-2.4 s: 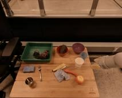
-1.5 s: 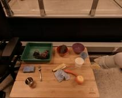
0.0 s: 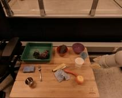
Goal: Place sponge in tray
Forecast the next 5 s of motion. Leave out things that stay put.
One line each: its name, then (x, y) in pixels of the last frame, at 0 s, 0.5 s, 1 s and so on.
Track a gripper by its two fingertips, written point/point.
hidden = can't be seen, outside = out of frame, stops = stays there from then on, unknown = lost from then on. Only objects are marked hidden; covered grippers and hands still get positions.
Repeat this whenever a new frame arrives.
robot's right gripper: (91, 67)/(95, 59) (79, 67)/(82, 58) (66, 69)/(67, 59) (64, 69)/(65, 60) (60, 69)/(61, 60) (47, 71)/(48, 61) (40, 71)/(40, 62) (36, 72)/(36, 62) (35, 72)/(36, 63) (32, 73)/(32, 64) (29, 72)/(29, 63)

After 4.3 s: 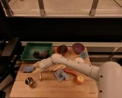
blue sponge: (29, 69) (29, 69) (29, 69) (29, 69) (29, 69) (29, 69) (29, 69) (29, 70) (28, 69) (32, 66) (33, 60)
robot's right gripper: (34, 73)/(34, 64) (29, 72)/(30, 64) (29, 71)/(29, 63) (29, 73)/(29, 61) (28, 74)/(30, 62) (29, 74)/(31, 62) (29, 74)/(31, 62) (29, 71)/(30, 65) (30, 68)/(30, 67) (33, 66)/(33, 65) (36, 61)/(36, 60)

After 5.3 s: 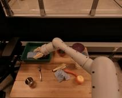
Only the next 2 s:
blue sponge: (33, 55) (32, 52) (35, 50) (40, 45) (43, 43)
robot's right gripper: (35, 54)/(35, 53) (35, 50)/(35, 49) (36, 49)/(36, 49) (43, 44)/(44, 42) (44, 45)/(45, 38)

